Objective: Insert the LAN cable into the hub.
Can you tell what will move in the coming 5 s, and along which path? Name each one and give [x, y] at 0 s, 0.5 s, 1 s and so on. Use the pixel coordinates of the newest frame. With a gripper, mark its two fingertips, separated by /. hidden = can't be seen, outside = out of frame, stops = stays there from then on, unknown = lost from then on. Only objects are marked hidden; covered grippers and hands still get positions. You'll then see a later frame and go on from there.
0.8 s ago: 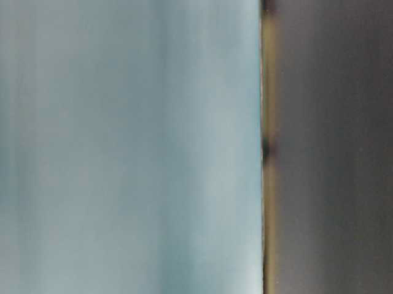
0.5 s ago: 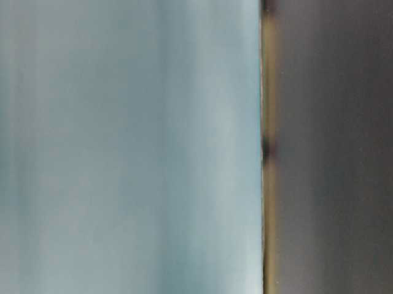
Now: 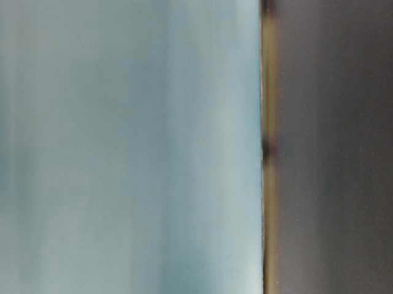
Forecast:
left gripper: outside outside outside outside [387, 256]/[392, 287] [391, 255]/[392, 281] [384, 261]/[379, 278] [369, 272]/[355, 276] [354, 284]/[332, 275] [349, 286]/[327, 277] [345, 279]/[323, 268]
right gripper: outside outside [297, 49]/[276, 62] [297, 50]/[276, 63] [297, 51]/[276, 64] [299, 51]/[277, 64] [320, 53]/[303, 71] [356, 59]/[348, 82] [392, 64]/[392, 94] [392, 70]/[392, 91] [384, 98]/[377, 107]

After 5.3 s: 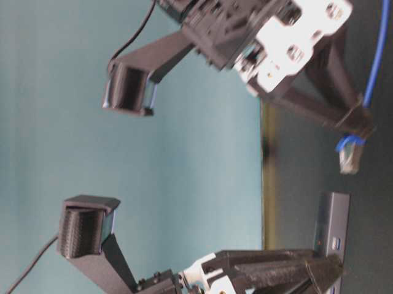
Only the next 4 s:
gray USB hub: [330, 253] [332, 251] [339, 250] [344, 248] [346, 243] [350, 247] [321, 222] [308, 210] [327, 224]
blue LAN cable: [370, 89] [364, 95] [370, 110] [374, 124] [377, 142] [377, 127] [376, 127] [375, 120] [375, 90]
left gripper: [343, 265]/[321, 255] [347, 266]/[324, 252] [355, 260]/[332, 248] [361, 258]/[338, 243] [363, 251]/[340, 235] [368, 247]/[344, 232] [350, 215]/[329, 201] [341, 196]/[321, 184] [353, 200]/[331, 190]
right gripper: [371, 134]/[355, 132] [363, 149]/[350, 148] [368, 152]/[355, 152] [377, 152]/[363, 152] [387, 151]/[373, 150] [383, 154]/[369, 153] [381, 150]/[368, 149] [379, 141]/[366, 140] [373, 132]/[360, 131]

